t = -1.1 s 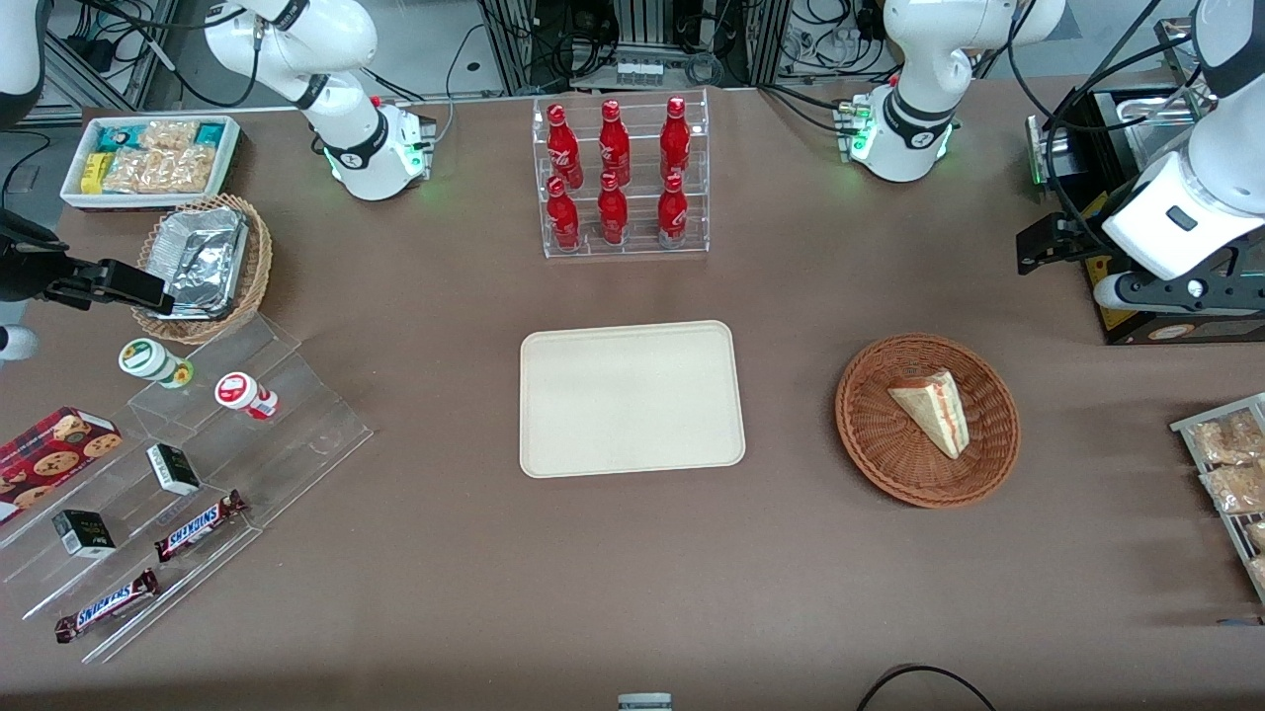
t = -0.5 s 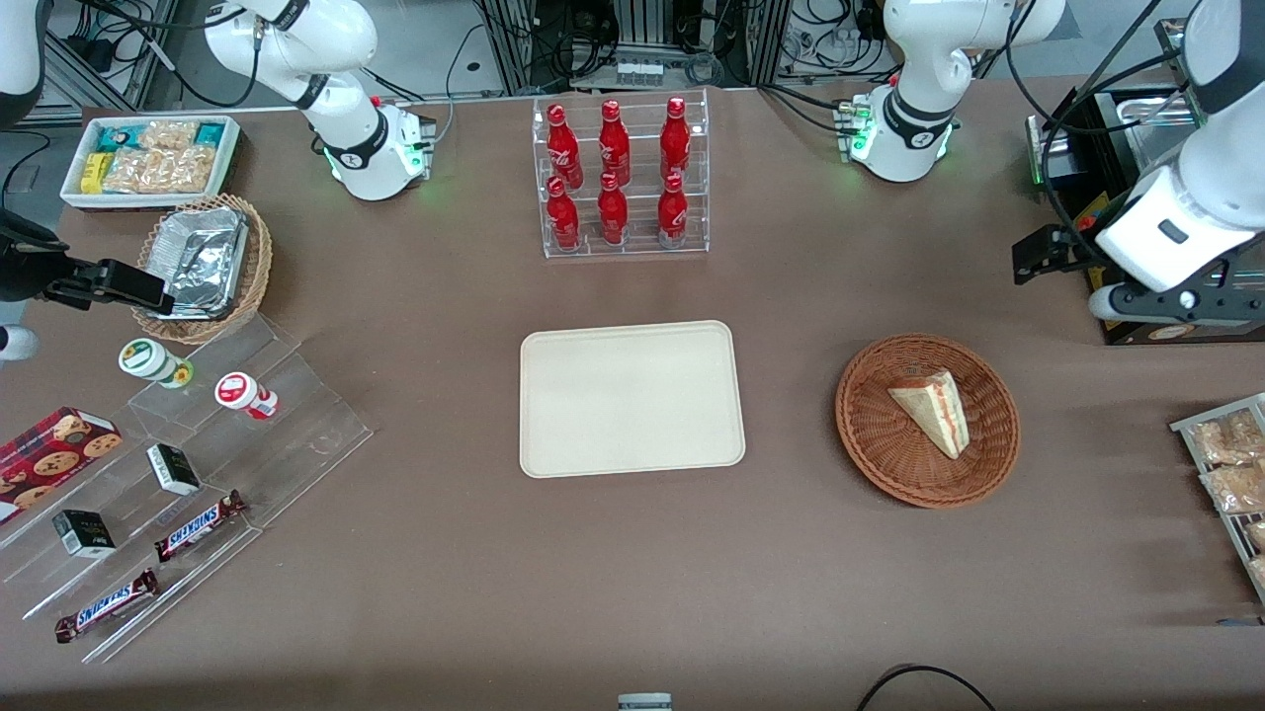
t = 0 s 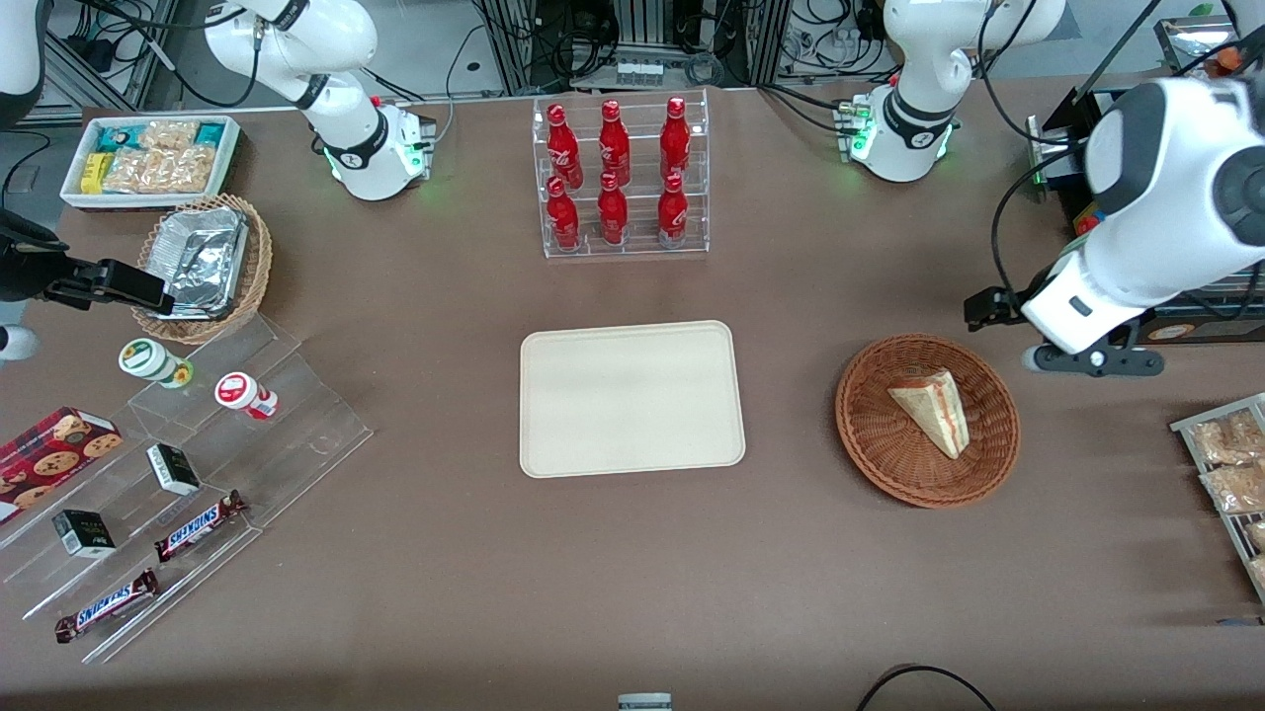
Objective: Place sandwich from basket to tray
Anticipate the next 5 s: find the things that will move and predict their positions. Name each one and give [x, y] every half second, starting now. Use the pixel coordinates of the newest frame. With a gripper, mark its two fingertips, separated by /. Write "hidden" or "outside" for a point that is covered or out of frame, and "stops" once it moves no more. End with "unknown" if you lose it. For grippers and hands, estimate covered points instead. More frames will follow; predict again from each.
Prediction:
triangular sandwich: [933, 411] [933, 411] [933, 411] [933, 411] [933, 411] [933, 411] [933, 410] [928, 407] [878, 405] [790, 406] [697, 399]
gripper: [974, 325]/[1044, 328] [944, 356]/[1006, 359] [939, 370]/[997, 365] [938, 395]/[982, 366] [932, 407]/[967, 371] [925, 410]/[959, 373] [921, 407]/[946, 377] [925, 393]/[936, 382] [889, 385]/[898, 381] [785, 384]/[794, 382] [689, 370]/[698, 368]

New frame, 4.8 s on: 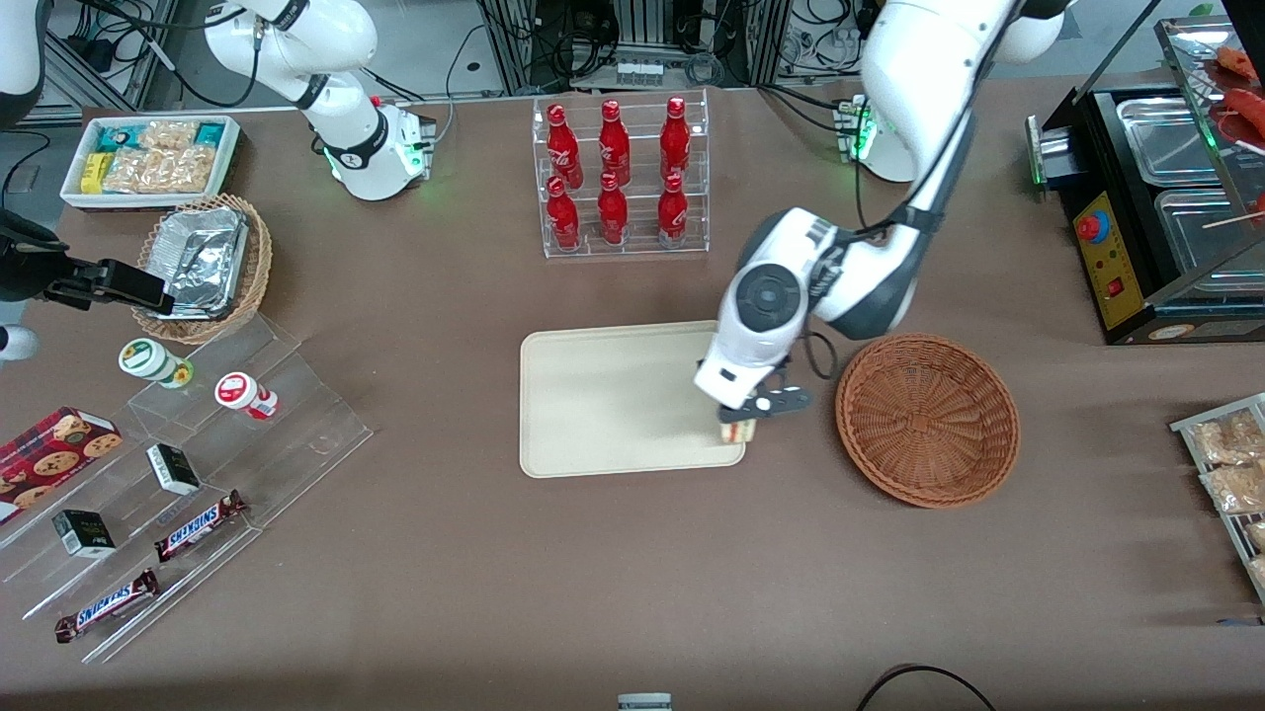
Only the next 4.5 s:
triangular sandwich: [735, 407] [656, 391] [629, 392] stops
gripper: [731, 376]/[740, 374] [651, 363]/[659, 361] [622, 369]/[630, 367] [625, 377]/[633, 374] [619, 380]/[639, 373] [598, 385]/[648, 367] [611, 374]/[667, 356] [716, 368]/[779, 349] [841, 361]/[911, 351] [937, 314]/[1009, 311]

